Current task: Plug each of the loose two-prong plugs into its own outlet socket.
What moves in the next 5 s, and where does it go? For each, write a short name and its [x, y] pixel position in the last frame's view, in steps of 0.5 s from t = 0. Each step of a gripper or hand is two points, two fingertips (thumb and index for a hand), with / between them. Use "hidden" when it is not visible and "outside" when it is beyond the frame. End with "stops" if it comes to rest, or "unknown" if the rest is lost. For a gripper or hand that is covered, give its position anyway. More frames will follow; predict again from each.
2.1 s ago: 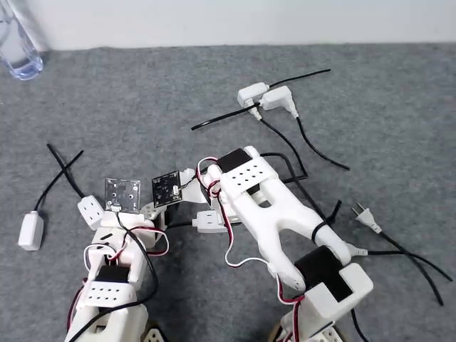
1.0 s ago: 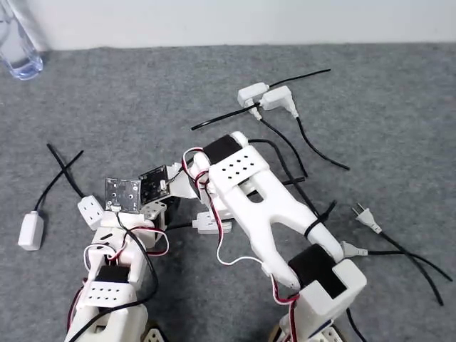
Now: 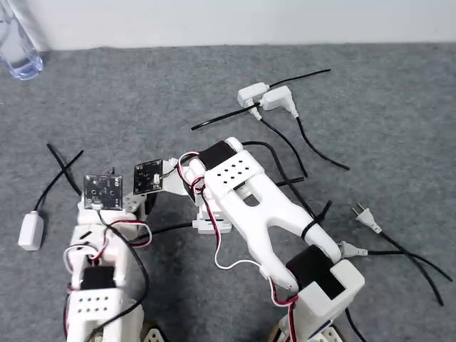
white outlet socket with black cord: [213, 223] [211, 223] [209, 224] [207, 230] [207, 239] [225, 203] [268, 108] [295, 47] [281, 75] [285, 81] [285, 81]
left gripper: [113, 167]/[155, 182] [86, 206]/[126, 214] [59, 245]/[96, 247] [48, 261]/[85, 260] [48, 261]/[85, 260] [47, 261]/[84, 259] stops
right gripper: [214, 208]/[216, 223] [211, 209]/[215, 227] [209, 209]/[214, 231] [207, 217]/[212, 241] [207, 227]/[212, 253] [228, 191]/[227, 216] [276, 99]/[268, 124] [302, 35]/[292, 60] [286, 64]/[277, 87] [289, 72]/[281, 93] [286, 87]/[276, 121]
human hand: outside outside outside outside outside outside outside [378, 339]/[337, 312] [303, 305]/[294, 278] [313, 341]/[305, 336] outside

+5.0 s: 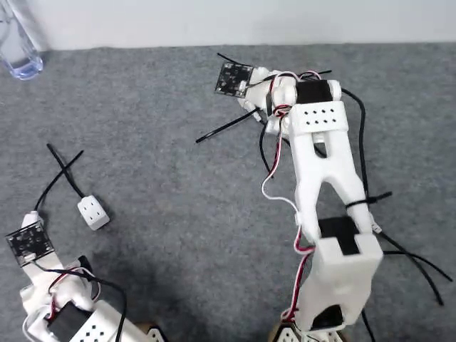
left gripper: [46, 260]/[83, 256] [46, 260]/[83, 256] [46, 260]/[83, 256] [46, 260]/[83, 256] [54, 250]/[91, 247] [47, 228]/[93, 220] [21, 213]/[80, 195] [1, 205]/[66, 181] [8, 188]/[69, 167] [32, 194]/[92, 179] [50, 201]/[109, 191]
right gripper: [286, 87]/[276, 121] [293, 106]/[279, 141] [295, 151]/[286, 192] [297, 198]/[293, 245] [298, 219]/[296, 267] stops

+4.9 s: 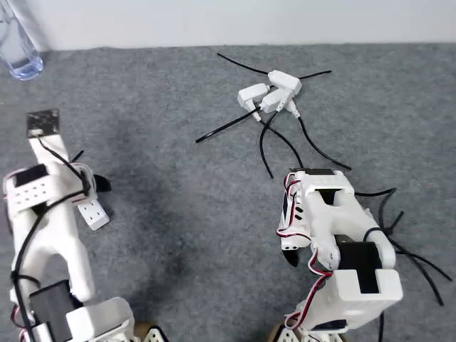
white outlet socket with black cord: [93, 212] [93, 212] [93, 212] [95, 212] [94, 213] [92, 216] hidden hidden hidden hidden [229, 229]
left gripper: [51, 198]/[110, 187] [47, 214]/[104, 204] [63, 217]/[120, 202] [66, 221]/[119, 206] [70, 224]/[116, 210] [76, 222]/[109, 213] [106, 208]/[129, 208] [151, 187]/[168, 199] [186, 181]/[197, 202] [207, 199]/[213, 222] [228, 216]/[228, 242]
right gripper: [298, 219]/[296, 267] [298, 219]/[296, 267] [298, 219]/[296, 267] [298, 219]/[296, 267] [298, 219]/[296, 267] [298, 219]/[296, 267] [303, 219]/[299, 266] [311, 218]/[304, 264] [318, 217]/[308, 262] [323, 216]/[312, 260] [328, 215]/[315, 258]

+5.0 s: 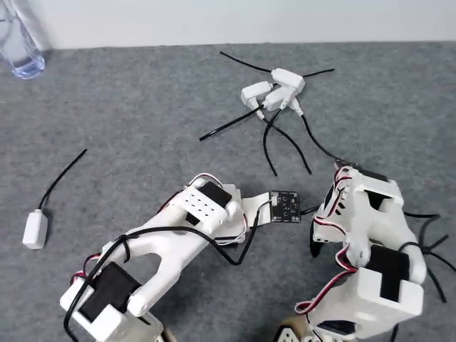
left gripper: [228, 216]/[228, 242] [220, 203]/[225, 233] [205, 192]/[219, 221] [141, 196]/[170, 204] [103, 206]/[138, 204] [108, 216]/[142, 216] [110, 217]/[145, 216] [112, 216]/[146, 216] stops
right gripper: [328, 215]/[315, 258] [338, 216]/[320, 253] [348, 217]/[327, 247] [351, 217]/[330, 244] [363, 214]/[340, 237] [385, 212]/[365, 233] [390, 213]/[375, 239] [384, 212]/[368, 234] [379, 211]/[361, 229] [377, 210]/[358, 226] [377, 209]/[358, 224]

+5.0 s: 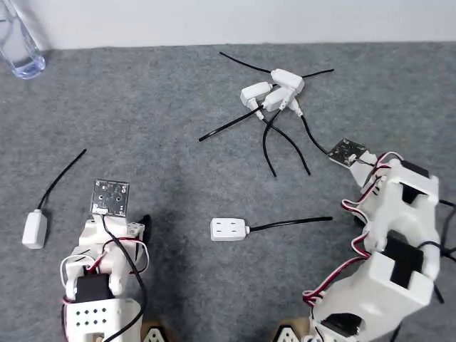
left gripper: [114, 215]/[148, 214] [114, 215]/[148, 214] [114, 216]/[149, 216] [117, 214]/[151, 214] [150, 190]/[182, 186] [175, 184]/[204, 184] [190, 189]/[217, 195] [190, 189]/[216, 192] [190, 190]/[215, 191] [184, 189]/[211, 186] [164, 191]/[193, 184]
right gripper: [377, 209]/[358, 224] [378, 211]/[361, 226] [377, 211]/[360, 225] [372, 209]/[357, 222] [319, 202]/[311, 218] [273, 204]/[268, 220] [239, 208]/[236, 223] [236, 202]/[232, 217] [236, 195]/[232, 210] [241, 188]/[236, 204] [244, 186]/[239, 201]

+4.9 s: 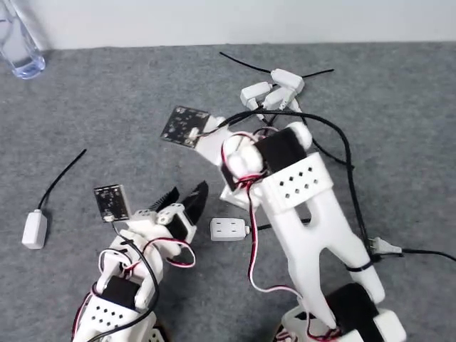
left gripper: [176, 187]/[206, 181] [114, 210]/[140, 195] [112, 211]/[139, 199] [114, 211]/[142, 199] stops
right gripper: [247, 184]/[241, 199] [234, 192]/[230, 208] [226, 207]/[226, 223] [227, 211]/[228, 226] [227, 209]/[228, 224] [227, 213]/[228, 228] [226, 219]/[227, 234] [224, 219]/[224, 234] [224, 219]/[224, 234] [226, 222]/[226, 236] [227, 224]/[227, 239]

